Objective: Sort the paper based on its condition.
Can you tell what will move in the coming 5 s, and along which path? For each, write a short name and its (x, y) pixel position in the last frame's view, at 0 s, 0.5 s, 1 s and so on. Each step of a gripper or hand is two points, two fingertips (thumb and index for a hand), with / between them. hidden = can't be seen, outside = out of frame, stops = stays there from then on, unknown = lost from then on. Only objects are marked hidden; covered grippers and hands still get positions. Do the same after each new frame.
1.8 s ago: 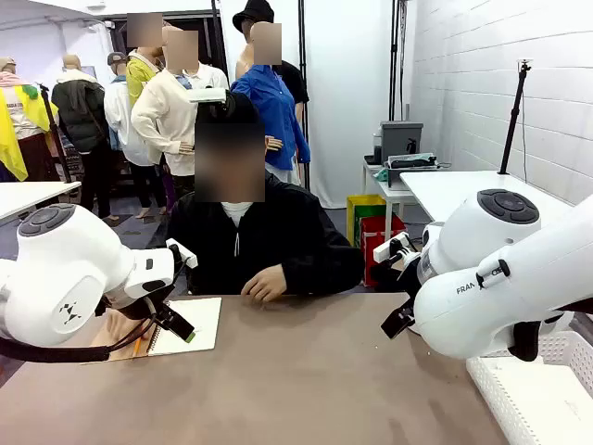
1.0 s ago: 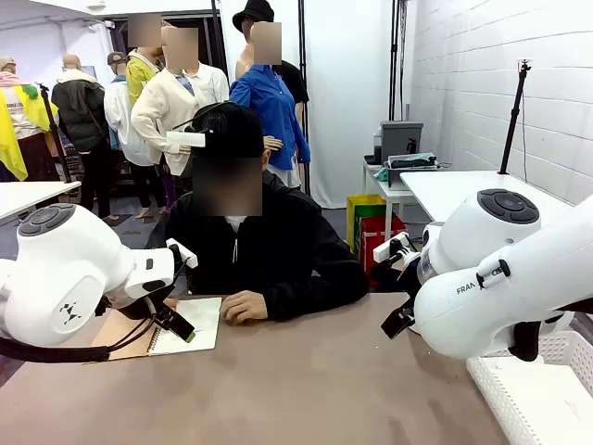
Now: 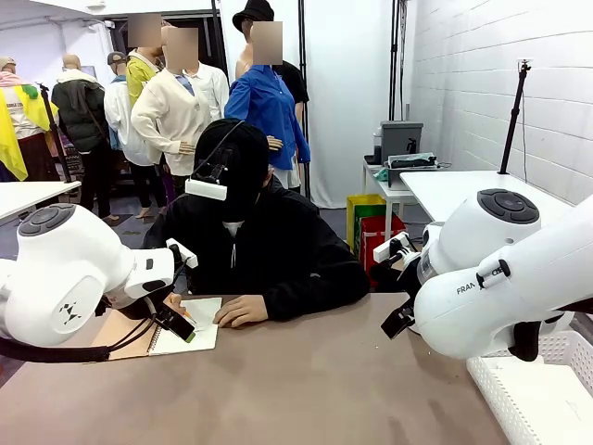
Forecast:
robot's left gripper: (194, 340)/(166, 321) (196, 341)/(168, 322) (197, 342)/(171, 324) (198, 344)/(172, 326) (188, 339)/(167, 320) (167, 300)/(146, 283) (122, 240)/(99, 218) (95, 210)/(68, 189) (97, 211)/(71, 190) (125, 211)/(106, 191) (110, 211)/(92, 190)
robot's right gripper: (420, 315)/(389, 336) (422, 310)/(391, 331) (426, 290)/(397, 314) (427, 290)/(398, 314) (402, 302)/(372, 325) (378, 280)/(348, 300) (378, 229)/(347, 248) (379, 195)/(348, 212) (380, 196)/(348, 213) (378, 196)/(347, 211) (375, 194)/(344, 211)

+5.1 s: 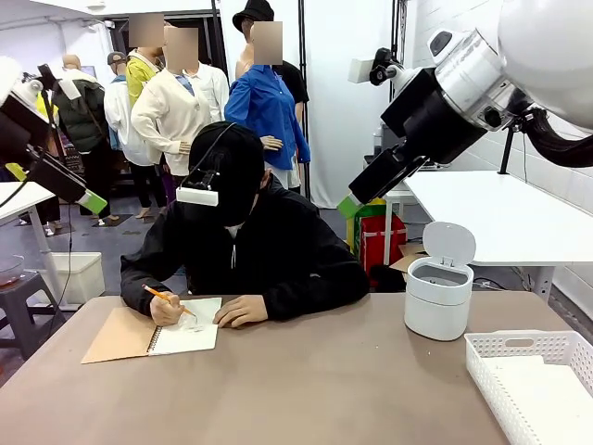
orange pencil: (170, 301) (170, 301) (169, 300) (169, 300) (170, 301) (170, 301) (171, 300) (171, 299) (164, 298) (139, 297) (154, 314)
hand on the left: (183, 306)/(182, 311) (183, 306)/(182, 311) (183, 306)/(181, 311) (183, 306)/(181, 311) (184, 306)/(182, 312) (184, 307)/(183, 312) (183, 305)/(183, 311) (183, 303)/(183, 310) (177, 301)/(176, 308) (156, 299)/(151, 310) (161, 320)/(147, 343)
hand on the right: (223, 309)/(214, 323) (223, 309)/(214, 323) (223, 309)/(214, 323) (223, 309)/(214, 323) (223, 309)/(214, 323) (223, 309)/(214, 323) (223, 309)/(214, 323) (223, 309)/(214, 323) (223, 308)/(213, 322) (221, 307)/(211, 325) (211, 315)/(205, 347)
robot's right gripper: (375, 195)/(343, 212) (377, 198)/(346, 215) (377, 198)/(346, 215) (377, 198)/(346, 215) (377, 198)/(346, 215) (371, 190)/(336, 206) (364, 183)/(326, 197) stops

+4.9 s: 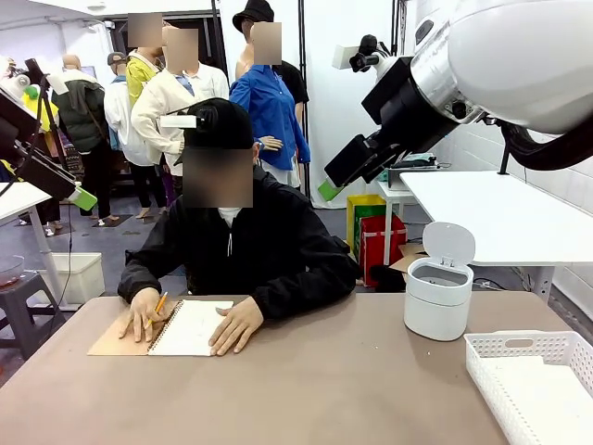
white notebook paper sheet: (192, 327) (192, 327) (192, 327) (192, 327) (193, 327) (195, 327) (195, 324) (194, 320) (197, 311) (214, 297) (223, 300)
orange pencil: (156, 311) (148, 324) (150, 323) (152, 324) (154, 324) (154, 323) (152, 326) (146, 327) (139, 321) (140, 322) (143, 315)
hand on the left: (163, 317)/(148, 339) (153, 333)/(140, 357) (158, 331)/(145, 354) (156, 333)/(145, 355) (162, 332)/(151, 353) (164, 331)/(154, 350) (158, 333)/(147, 354) (149, 334)/(141, 357) (142, 330)/(140, 354) (144, 331)/(141, 354) (149, 324)/(145, 346)
hand on the right: (217, 310)/(209, 344) (186, 337)/(186, 357) (196, 329)/(187, 338) (201, 329)/(187, 335) (198, 330)/(186, 339) (199, 323)/(186, 325) (204, 319)/(190, 323) (208, 314)/(201, 323) (211, 305)/(218, 309) (227, 305)/(228, 304) (233, 306)/(225, 312)

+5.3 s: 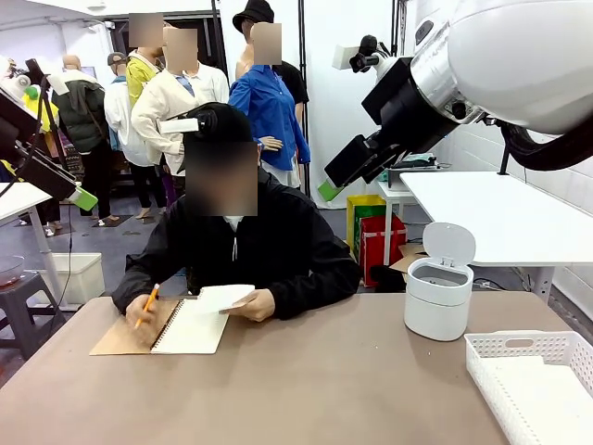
white notebook paper sheet: (224, 299) (223, 273) (224, 269) (230, 267) (237, 268) (262, 265) (318, 277) (360, 314) (369, 340) stops
orange pencil: (146, 308) (196, 275) (216, 271) (222, 266) (224, 269) (213, 269) (186, 265) (163, 270) (158, 277) (154, 280) (160, 266)
hand on the left: (153, 317)/(148, 338) (208, 278)/(215, 294) (226, 268)/(232, 279) (229, 263)/(237, 278) (226, 261)/(243, 284) (213, 257)/(227, 278) (186, 257)/(176, 265) (169, 270)/(150, 274) (165, 275)/(147, 282) (160, 278)/(143, 284) (167, 264)/(163, 276)
hand on the right: (233, 304)/(221, 311) (232, 273)/(231, 282) (226, 260)/(227, 267) (224, 251)/(224, 258) (227, 251)/(223, 257) (251, 250)/(247, 258) (305, 271)/(309, 276) (337, 319)/(353, 319) (306, 327)/(318, 332) (253, 306)/(249, 321) (232, 305)/(224, 319)
robot's right gripper: (363, 180)/(324, 194) (363, 180)/(324, 194) (363, 180)/(324, 194) (363, 180)/(324, 194) (363, 180)/(324, 194) (363, 180)/(324, 194) (363, 180)/(324, 194) (363, 180)/(324, 194) (363, 180)/(324, 194) (369, 192)/(330, 203) (383, 232)/(346, 245)

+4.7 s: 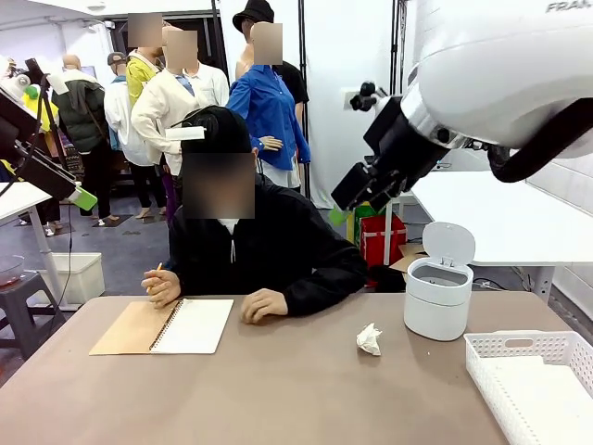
orange pencil: (154, 279) (165, 258) (167, 310) (173, 307) (179, 304) (185, 302) (187, 301) (178, 305) (183, 302) (186, 303) (182, 304)
hand on the left: (159, 277)/(143, 283) (171, 255)/(176, 272) (181, 317)/(183, 327) (186, 314)/(189, 324) (192, 312)/(195, 322) (198, 309)/(200, 320) (200, 308)/(202, 319) (188, 313)/(190, 323) (195, 310)/(197, 322) (198, 310)/(200, 321) (193, 312)/(195, 322)
hand on the right: (247, 305)/(243, 320) (221, 305)/(211, 319) (227, 304)/(216, 318) stops
robot's right gripper: (372, 210)/(334, 220) (391, 247)/(355, 261) (396, 280)/(361, 296) (395, 278)/(360, 294) (386, 298)/(349, 309) (397, 316)/(359, 329) (389, 326)/(354, 340) (383, 334)/(348, 345) (376, 339)/(341, 348) (378, 338)/(342, 348) (380, 341)/(347, 351)

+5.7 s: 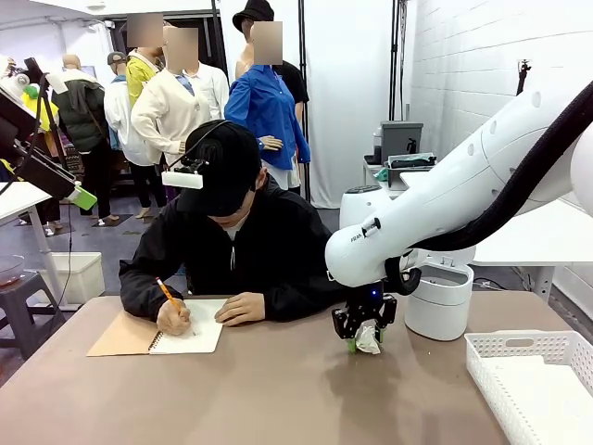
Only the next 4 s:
white notebook paper sheet: (368, 337) (365, 331) (357, 305) (362, 270) (387, 243) (420, 237) (438, 242) (441, 247) hidden
robot's right gripper: (377, 343)/(351, 351) (372, 341)/(353, 346) (361, 315)/(341, 319) (365, 275)/(345, 278) (391, 250)/(370, 254) (425, 240)/(405, 246) (448, 247)/(427, 254) (449, 248)/(427, 255) (456, 243)/(418, 254)

